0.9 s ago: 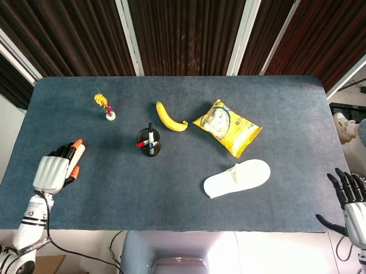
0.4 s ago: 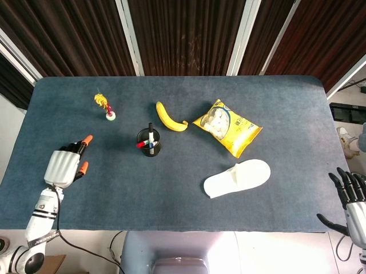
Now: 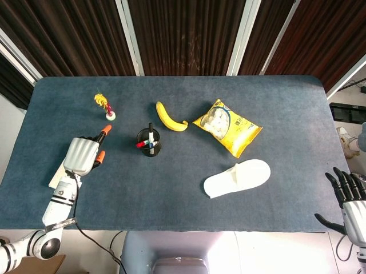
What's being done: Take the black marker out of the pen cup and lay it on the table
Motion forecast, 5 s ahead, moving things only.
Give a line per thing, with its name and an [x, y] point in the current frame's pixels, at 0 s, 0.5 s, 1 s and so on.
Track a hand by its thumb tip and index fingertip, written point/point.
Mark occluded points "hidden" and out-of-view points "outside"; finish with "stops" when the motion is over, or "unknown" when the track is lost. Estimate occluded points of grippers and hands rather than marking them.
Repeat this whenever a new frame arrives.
black-capped white marker: [151, 138] [151, 138] [151, 138] [151, 138] [151, 138] [151, 138] [151, 138] [148, 135] [138, 126] [123, 127] [95, 138]
left robot hand: [104, 152]/[110, 126] [122, 139]/[128, 118] [138, 134]/[147, 116] [149, 132]/[158, 119] [149, 129]/[158, 118] [149, 127]/[156, 118] [149, 126]/[155, 121] [145, 125]/[151, 119] [132, 121]/[138, 114] [113, 125]/[115, 117] [83, 137]/[83, 129]
right robot hand: [316, 215]/[327, 174] [316, 214]/[327, 172] [317, 211]/[328, 170] [317, 210]/[328, 168] [317, 210]/[327, 168] [318, 209]/[328, 168] [318, 209]/[328, 167] [317, 209]/[327, 168] [315, 211]/[323, 170] [313, 214]/[320, 172] [311, 216]/[317, 174]

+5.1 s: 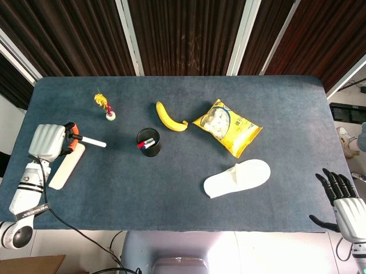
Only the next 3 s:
black-capped white marker: [88, 140] [77, 162] [98, 176] [102, 183] [103, 185] [104, 178] [104, 178]
left robot hand: [76, 140]/[76, 132] [65, 162]/[66, 155] [86, 177]/[87, 171] [89, 185]/[90, 178] [87, 188]/[91, 174] [77, 181]/[81, 157] [50, 168]/[55, 142]

